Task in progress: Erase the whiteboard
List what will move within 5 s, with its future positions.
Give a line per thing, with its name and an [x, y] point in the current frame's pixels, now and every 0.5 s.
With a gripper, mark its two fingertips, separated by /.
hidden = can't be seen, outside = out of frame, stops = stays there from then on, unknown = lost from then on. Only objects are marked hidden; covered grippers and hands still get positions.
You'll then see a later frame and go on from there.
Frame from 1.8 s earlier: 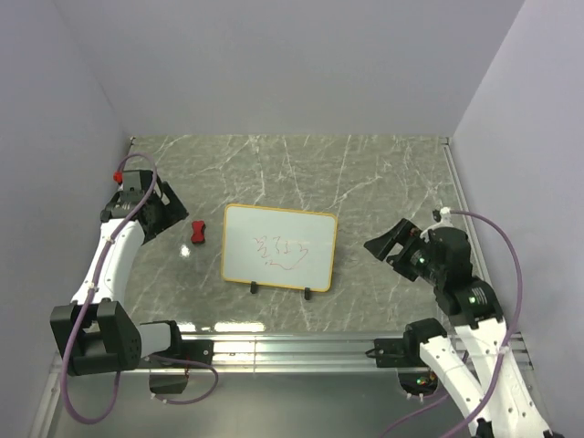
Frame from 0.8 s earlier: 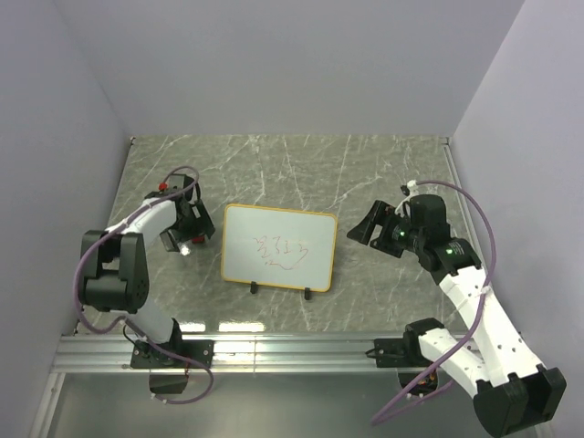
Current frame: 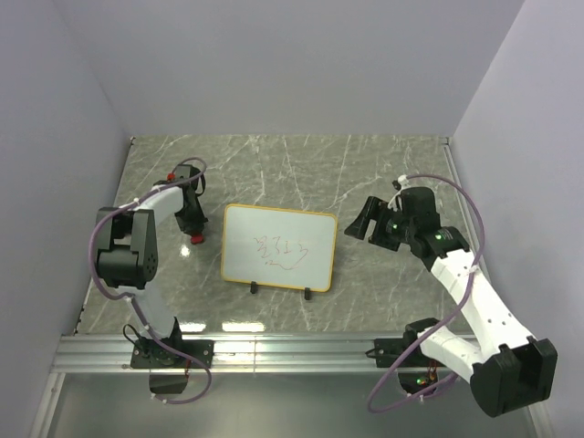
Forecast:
red bone-shaped eraser: [196, 233] [198, 219] [220, 212] [263, 227] [298, 253] [300, 263] [264, 242] [243, 227] [268, 224] [238, 208] [270, 219]
yellow-framed whiteboard: [278, 247] [278, 247] [278, 247] [275, 247] [271, 247] [269, 246] [268, 241] [266, 236] stops
robot's left gripper: [197, 234]/[198, 234] [198, 227]/[200, 226] [219, 204]/[221, 204] [267, 225]/[268, 225] [302, 249]/[303, 249] [299, 261]/[301, 261] [253, 232]/[255, 232] [245, 227]/[246, 227] [270, 223]/[271, 223] [236, 208]/[237, 208] [274, 221]/[275, 221]
robot's right gripper: [346, 231]/[368, 238] [332, 217]/[350, 222] [324, 222]/[333, 224] [322, 226]/[325, 226] [320, 230]/[322, 229] [318, 233]/[321, 233] [315, 236]/[318, 236] [316, 239]/[318, 239] stops

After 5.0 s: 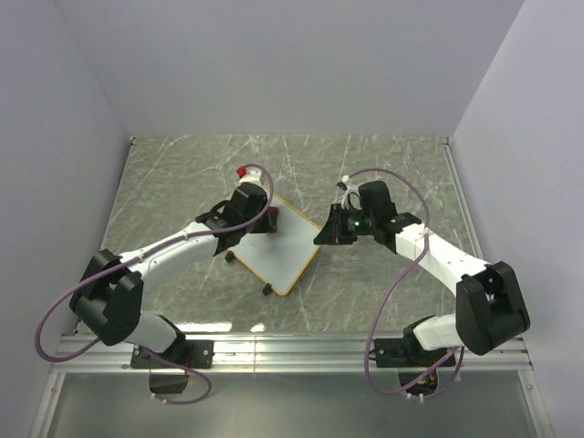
red bone-shaped eraser: [271, 219] [258, 226] [251, 229] [249, 229] [248, 229] [290, 271] [276, 284] [267, 273] [270, 255] [261, 237] [279, 229]
yellow-framed whiteboard: [266, 235] [266, 235] [266, 235] [266, 235] [266, 234] [266, 231] [268, 229] [268, 227] [269, 227] [271, 225] [274, 222]
robot's left gripper: [272, 220]/[273, 220] [255, 229]/[256, 229] [251, 231]/[253, 231] [251, 232]/[252, 231] [250, 233]/[251, 232] [296, 270]/[297, 270] [283, 301]/[284, 301] [267, 254]/[268, 254] [270, 256]/[271, 255] [263, 240]/[265, 240] [271, 226]/[272, 225]

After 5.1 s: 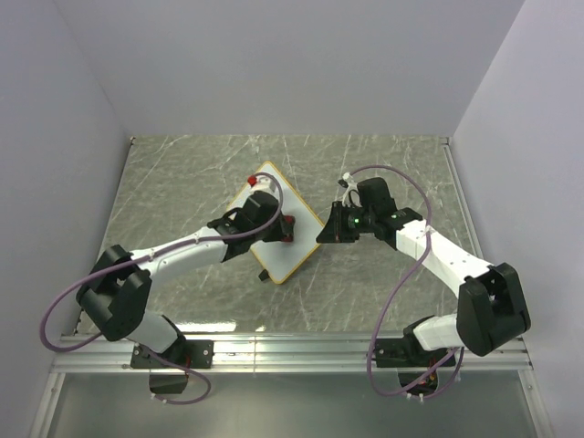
red bone-shaped eraser: [287, 228] [278, 233] [260, 234] [247, 221] [247, 212] [250, 208] [224, 198] [209, 246] [223, 256] stops
robot's left gripper: [288, 229]/[290, 229] [280, 233]/[281, 233] [262, 234]/[263, 233] [250, 223]/[251, 223] [246, 211]/[247, 210] [255, 218]/[256, 217] [223, 197]/[224, 196] [208, 248]/[210, 247] [204, 254]/[230, 241] [194, 208]/[224, 193] [178, 172]/[211, 159]
robot's right gripper: [318, 240]/[320, 240] [318, 240]/[320, 240] [318, 240]/[319, 240] [317, 239]/[319, 239] [316, 239]/[318, 239] [315, 238]/[317, 238] [312, 242]/[325, 242] [325, 216]/[344, 213] [338, 227]/[359, 225] [350, 205]/[373, 204] [368, 197]/[391, 199]

